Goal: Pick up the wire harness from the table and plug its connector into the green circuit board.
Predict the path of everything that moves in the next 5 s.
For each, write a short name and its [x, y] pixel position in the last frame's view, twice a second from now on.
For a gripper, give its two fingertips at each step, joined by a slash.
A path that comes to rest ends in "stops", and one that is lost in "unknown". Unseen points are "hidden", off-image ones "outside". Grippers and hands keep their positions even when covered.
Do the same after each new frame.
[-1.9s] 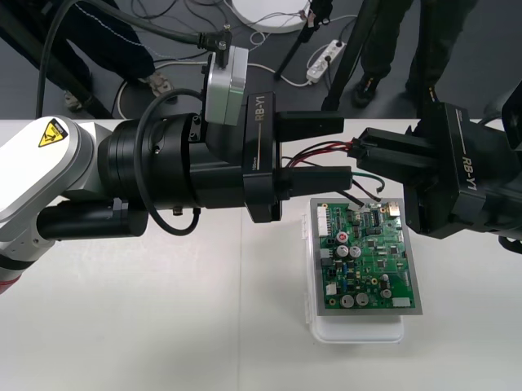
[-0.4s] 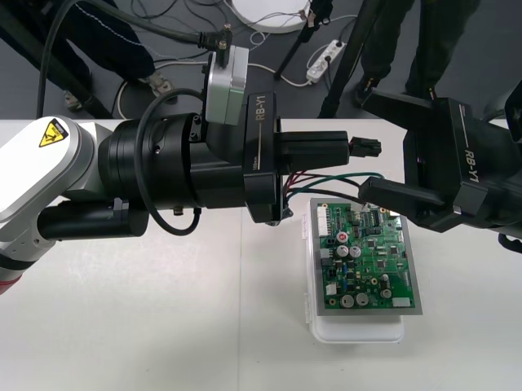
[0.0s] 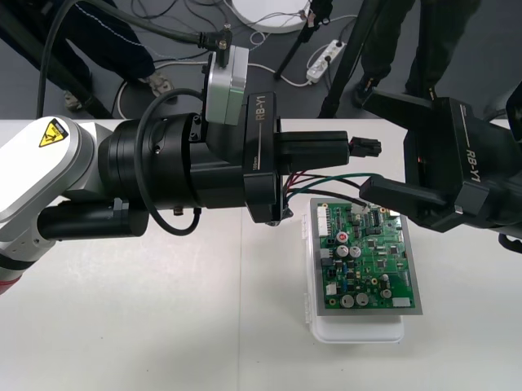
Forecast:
wire harness: [316, 181] [316, 181] [297, 191] [253, 207] [224, 225] [199, 241] [190, 258] [197, 270] [214, 274] [236, 275] [248, 270]
robot's left gripper: [343, 158]/[343, 155] [343, 158]/[343, 155] [321, 168]/[321, 166] [268, 185]/[268, 183] [232, 209]/[232, 206] [198, 230]/[199, 228] [185, 251]/[186, 249] [195, 266]/[195, 264] [217, 269]/[218, 268] [245, 274]/[246, 272] [264, 271]/[264, 269]
robot's right gripper: [365, 177]/[366, 98] [374, 195]/[373, 118] [381, 219]/[377, 146] [400, 264]/[394, 198] [451, 276]/[446, 212] [474, 288]/[469, 227] [473, 289]/[464, 231] [475, 285]/[467, 228] [461, 280]/[453, 226] [434, 282]/[422, 228] [437, 289]/[423, 237]

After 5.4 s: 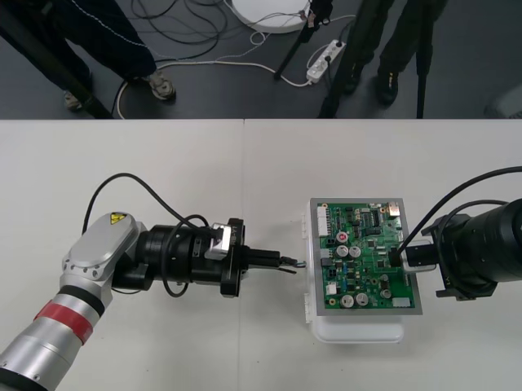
wire harness: [258, 266] [261, 265] [263, 262] [265, 261] [267, 261] [270, 261] [273, 263] [276, 264] [278, 264] stops
robot's left gripper: [274, 267]/[275, 265] [280, 267]/[280, 265] [283, 263]/[283, 261] [287, 262]/[287, 260] [288, 260]/[288, 258] [292, 263]/[292, 262] [294, 265]/[294, 263] [296, 266]/[296, 264] [300, 268]/[300, 266] stops
robot's right gripper: [438, 286]/[426, 233] [439, 280]/[427, 229] [430, 278]/[418, 227] [422, 282]/[410, 231] [419, 282]/[407, 232] [417, 283]/[405, 232] stops

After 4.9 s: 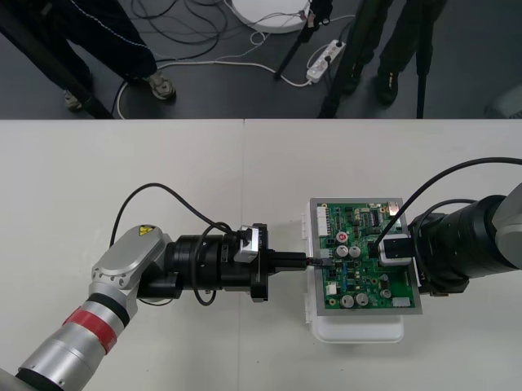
robot's left gripper: [301, 268]/[301, 266] [304, 269]/[304, 267] [307, 268]/[307, 267] [306, 268]/[306, 266] [294, 277]/[292, 243] [259, 278]/[256, 228] [214, 285]/[217, 235] [164, 290]/[173, 238] [114, 306]/[132, 246] [83, 287]/[106, 220] [53, 278]/[84, 209]
robot's right gripper: [414, 283]/[405, 232] [416, 285]/[405, 234] [416, 284]/[405, 234] [415, 284]/[405, 234] [415, 283]/[405, 232] [422, 277]/[415, 227] [432, 280]/[428, 228] [432, 264]/[433, 208] [461, 251]/[457, 185] [516, 268]/[501, 195] outside/[519, 196]

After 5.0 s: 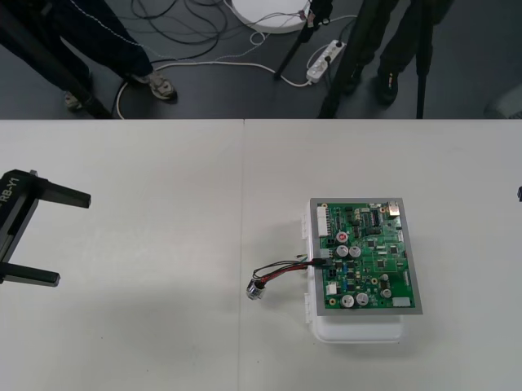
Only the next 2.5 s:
robot's right gripper: outside/[519, 196] outside/[515, 207] outside/[516, 199] outside/[507, 193] outside/[504, 196] outside/[504, 196]

